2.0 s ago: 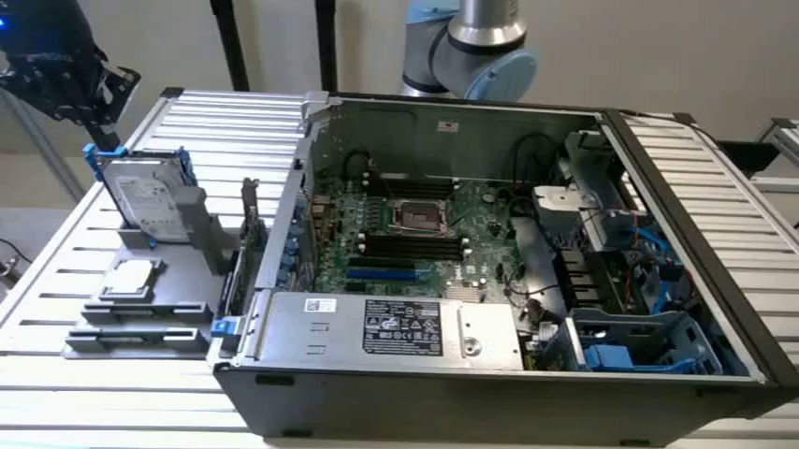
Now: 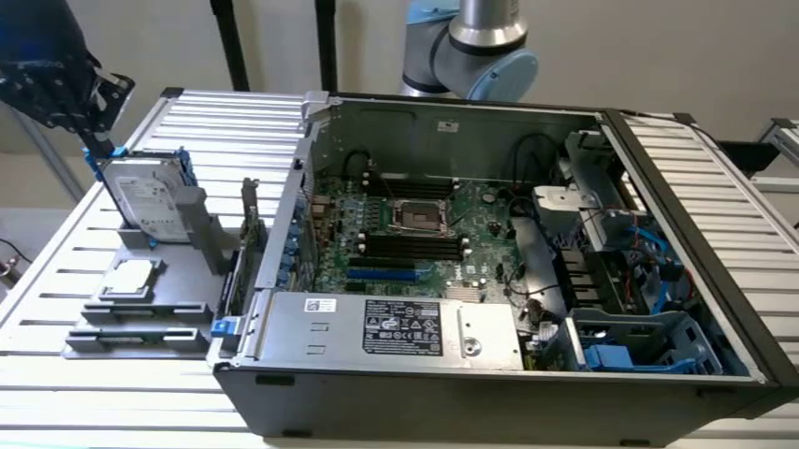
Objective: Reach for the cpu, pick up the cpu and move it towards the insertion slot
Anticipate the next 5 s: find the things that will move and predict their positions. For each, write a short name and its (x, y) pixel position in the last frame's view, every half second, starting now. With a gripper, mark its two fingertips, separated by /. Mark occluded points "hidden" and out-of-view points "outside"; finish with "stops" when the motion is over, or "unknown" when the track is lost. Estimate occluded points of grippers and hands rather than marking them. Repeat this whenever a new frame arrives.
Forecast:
black two-finger gripper: (100, 157)/(110, 155) (87, 171)/(98, 168) (76, 182)/(88, 179) (71, 186)/(83, 183) (64, 186)/(85, 185) (57, 185)/(92, 185) (49, 184)/(99, 185) (44, 186)/(106, 188) (47, 191)/(110, 193) (52, 197)/(114, 198) (57, 203)/(117, 205)

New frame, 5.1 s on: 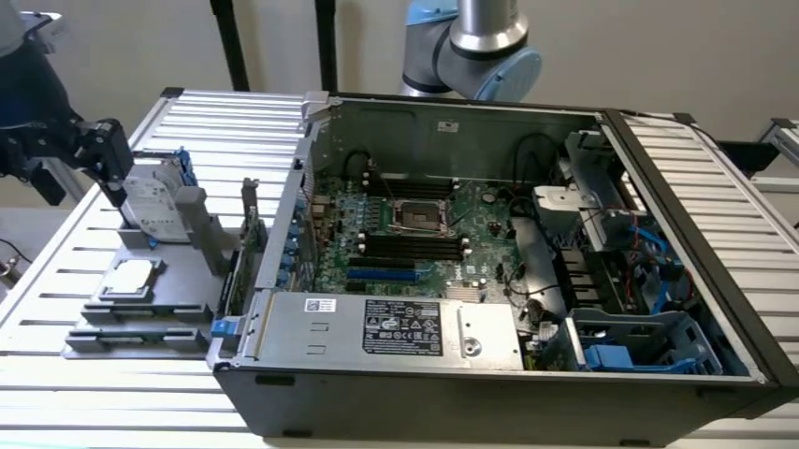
black two-finger gripper: (57, 205)/(117, 206) (61, 210)/(121, 212) (65, 216)/(124, 217) (70, 221)/(127, 223) (74, 227)/(130, 228) (77, 232)/(132, 234) (80, 238)/(135, 240) (83, 243)/(137, 246) (86, 248)/(139, 251) (90, 254)/(142, 256) (93, 259)/(145, 261)

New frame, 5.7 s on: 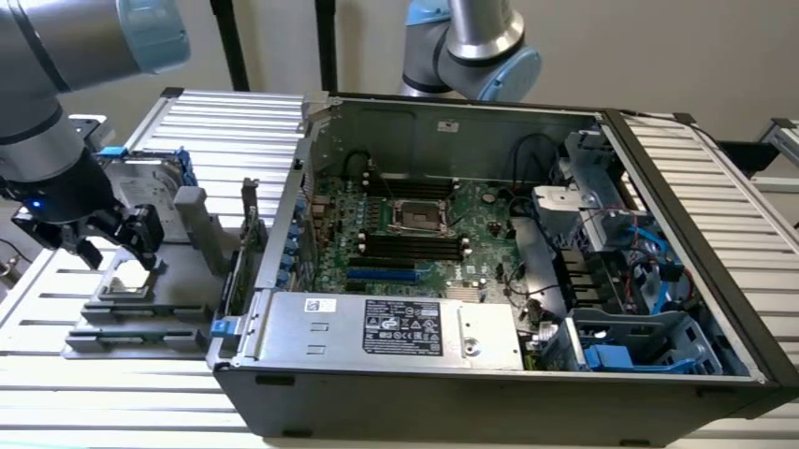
black two-finger gripper: (97, 266)/(149, 268) (100, 270)/(149, 272) (103, 275)/(150, 276) (105, 278)/(151, 279) stops

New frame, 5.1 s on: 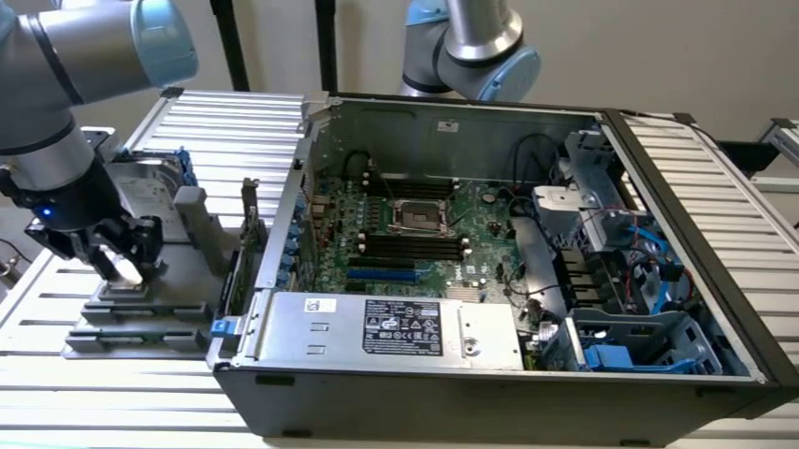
silver square CPU: (127, 273) (121, 262) (114, 251) (108, 239) (101, 228) (106, 214) (111, 200) (115, 185) (126, 173) (144, 164) (164, 158)
black two-finger gripper: (110, 277)/(146, 277) (103, 266)/(140, 266) (96, 255)/(134, 255) (88, 244)/(128, 244) (81, 233)/(122, 233) (85, 219)/(128, 219) (89, 205)/(133, 205) (93, 190)/(139, 191) (104, 177)/(151, 178) (120, 166)/(170, 169) (140, 161)/(191, 163)

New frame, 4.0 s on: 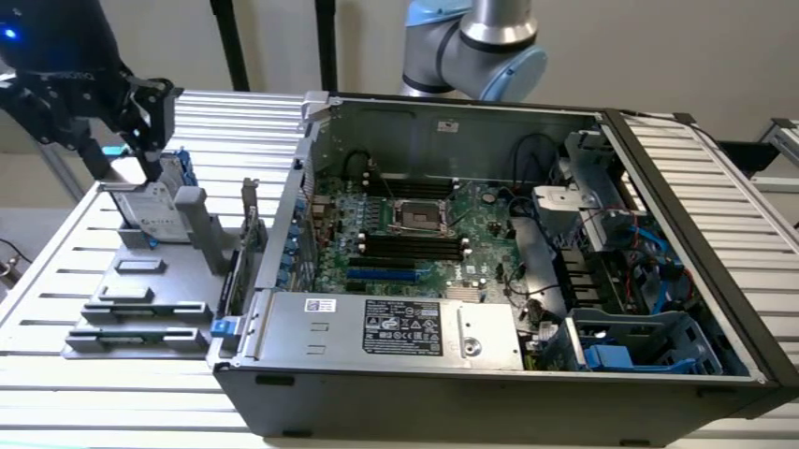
silver square CPU: (126, 173) (144, 164) (164, 158) (187, 155) (210, 153) (234, 152) (258, 151) (283, 151) (306, 150) (328, 149) (350, 148)
black two-finger gripper: (104, 177)/(151, 178) (120, 166)/(170, 169) (140, 161)/(191, 163) (163, 157)/(214, 160) (187, 155)/(237, 159) (210, 155)/(261, 158) (233, 155)/(285, 157) (258, 155)/(309, 158) (281, 154)/(332, 158) (304, 153)/(354, 156) (326, 152)/(375, 155)

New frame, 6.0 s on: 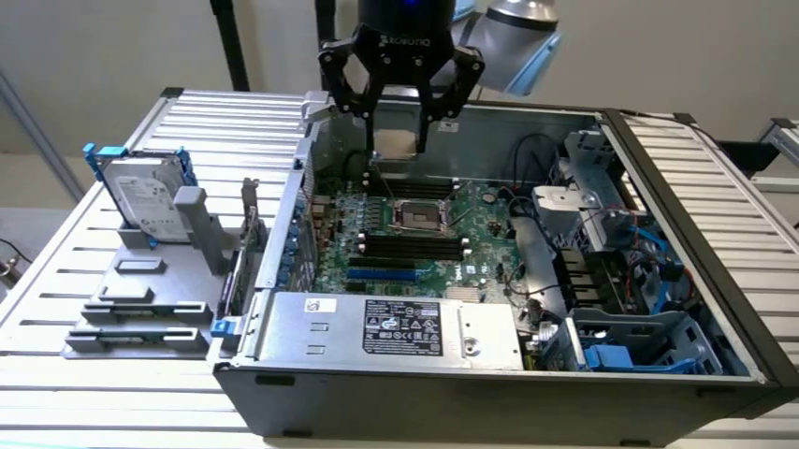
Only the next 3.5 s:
silver square CPU: (395, 145) (403, 136) (411, 127) (419, 125) (428, 126) (429, 130) (429, 134) (428, 138)
black two-finger gripper: (371, 150)/(418, 152) (380, 141)/(426, 143) (388, 132)/(433, 135) (398, 130)/(441, 133) (407, 131)/(449, 133) (409, 135)/(449, 137) (409, 138)/(449, 141) (408, 142)/(448, 144)

